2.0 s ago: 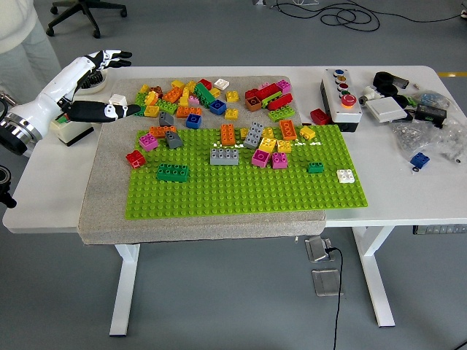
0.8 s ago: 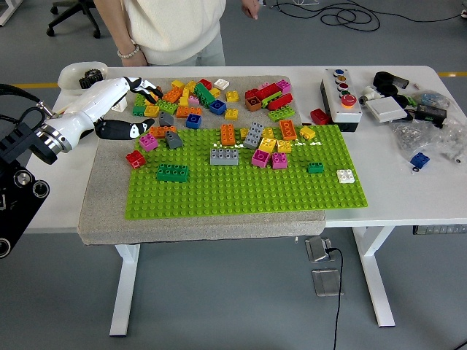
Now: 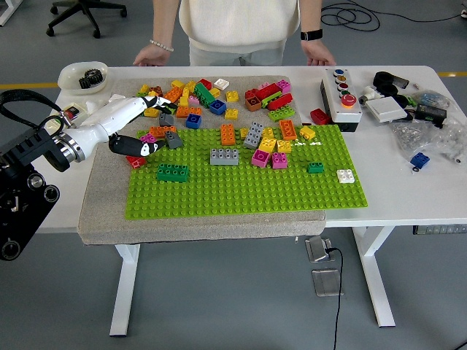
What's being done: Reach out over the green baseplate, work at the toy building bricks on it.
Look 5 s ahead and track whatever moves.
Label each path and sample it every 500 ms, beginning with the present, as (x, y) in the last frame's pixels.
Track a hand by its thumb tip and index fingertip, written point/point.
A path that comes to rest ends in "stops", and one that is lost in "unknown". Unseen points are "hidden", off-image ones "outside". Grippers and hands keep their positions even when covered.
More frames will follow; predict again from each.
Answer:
dark green 2x4 brick: (173, 173) (173, 173) (173, 173) (173, 173) (173, 173) (173, 173) (173, 173) (174, 172) (175, 173) (176, 168) (173, 161)
white and black robot hand: (166, 142)/(177, 107) (168, 168)/(185, 134) (169, 179)/(188, 147) (168, 179)/(188, 148) (164, 185)/(183, 154) (166, 187)/(183, 156) (168, 183)/(181, 160) (170, 177)/(181, 163) (172, 179)/(182, 166) (174, 174)/(183, 160) (171, 168)/(180, 153)
human hand on the right: (309, 65)/(332, 66) (331, 66)/(321, 73) stops

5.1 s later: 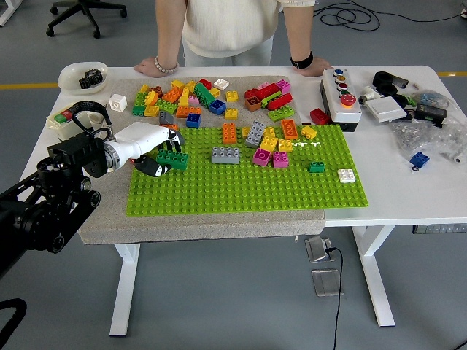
dark green 2x4 brick: (172, 160) (168, 151) (167, 145) (166, 145) (175, 144) (195, 148) (203, 157) (207, 163) (203, 155) (197, 143) (199, 150)
white and black robot hand: (171, 167)/(180, 152) (168, 158)/(175, 143) (167, 153)/(173, 136) (167, 152)/(170, 136) (176, 152)/(180, 135) (193, 156)/(202, 140) (200, 165)/(213, 149) (202, 171)/(218, 156) (199, 163)/(212, 147) (195, 151)/(203, 133) (199, 158)/(205, 140)
human hand on the right: (331, 66)/(321, 74) (331, 66)/(321, 74) (331, 66)/(321, 74) (332, 65)/(325, 71) (337, 59)/(344, 61) (273, 83)/(286, 90) (258, 79)/(268, 80) (295, 64)/(308, 62) (319, 63)/(325, 66) (327, 67)/(318, 74) (327, 67)/(317, 74)

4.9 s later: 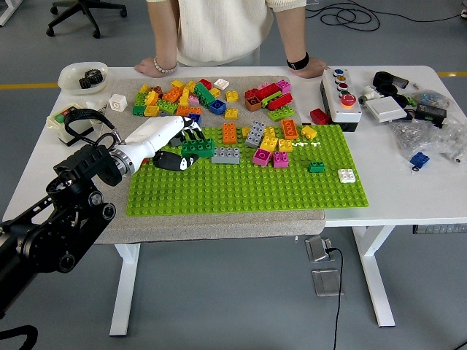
dark green 2x4 brick: (198, 148) (204, 156) (201, 163) (203, 172) (207, 174) stops
white and black robot hand: (198, 156)/(204, 139) (204, 164)/(209, 146) (203, 171)/(207, 153) (204, 179)/(208, 162) (208, 182)/(212, 165) (207, 179)/(211, 162) (208, 182)/(212, 164) (212, 189)/(210, 161) (212, 185)/(209, 157) (209, 182)/(206, 154) (212, 185)/(208, 156)

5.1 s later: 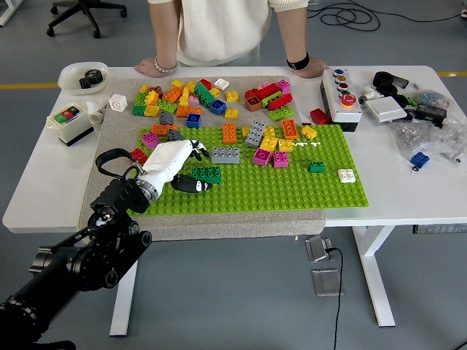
white and black robot hand: (212, 186)/(209, 157) (210, 179)/(205, 151) (214, 184)/(209, 155) (212, 176)/(206, 147) (219, 181)/(213, 152) (232, 184)/(225, 154) (252, 193)/(243, 164) (249, 199)/(238, 173) (244, 199)/(233, 173) (239, 201)/(228, 174) (236, 199)/(224, 174)

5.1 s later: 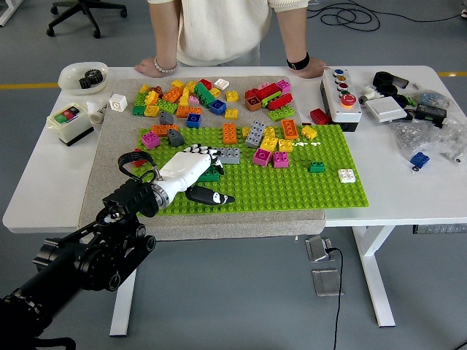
light grey 2x4 brick: (225, 155) (225, 155) (225, 155) (225, 155) (225, 155) (225, 156) (225, 156) (225, 157) (224, 157) (211, 173) (192, 165)
white and black robot hand: (235, 199)/(223, 174) (237, 199)/(225, 174) (253, 184)/(240, 159) (223, 182)/(209, 158) (222, 192)/(209, 168) (221, 194)/(208, 171) (222, 195)/(208, 172) (222, 195)/(209, 172) (223, 181)/(209, 157) (216, 165)/(201, 141) (202, 161)/(191, 131)
human hand on the right: (327, 67)/(317, 74) (327, 67)/(317, 74) (327, 67)/(317, 74) (327, 67)/(317, 74) (327, 67)/(317, 74) (327, 67)/(317, 74) (327, 67)/(317, 74) (324, 68)/(323, 77) (269, 117)/(271, 130) (221, 166)/(220, 179) (203, 158)/(200, 170)

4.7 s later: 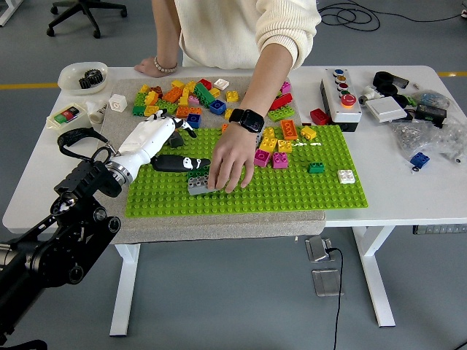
light grey 2x4 brick: (202, 184) (185, 152) (182, 157) stops
dark grey sloped brick: (175, 139) (175, 139) (175, 139) (175, 139) (175, 139) (175, 139) (175, 139) (184, 135) (228, 149) (224, 152) (224, 152)
white and black robot hand: (210, 162)/(196, 137) (197, 161)/(188, 127) (193, 165)/(186, 131) (179, 164)/(185, 131) (176, 157)/(188, 123) (174, 140)/(182, 129) (178, 157)/(188, 135) (179, 165)/(190, 133) (180, 166)/(190, 134) (181, 168)/(190, 136) (180, 167)/(186, 142)
human hand on the left: (149, 72)/(135, 69) (149, 72)/(135, 69) (149, 72)/(135, 69) (149, 72)/(135, 69) (149, 72)/(135, 69) (149, 72)/(135, 69) (182, 106)/(161, 111) (189, 127)/(175, 128) (231, 142)/(219, 143) (228, 125)/(217, 133) outside
human hand on the right: (212, 177)/(211, 190) (197, 145)/(193, 157) (224, 103)/(232, 110) (314, 61)/(332, 60) (333, 66)/(322, 73) stops

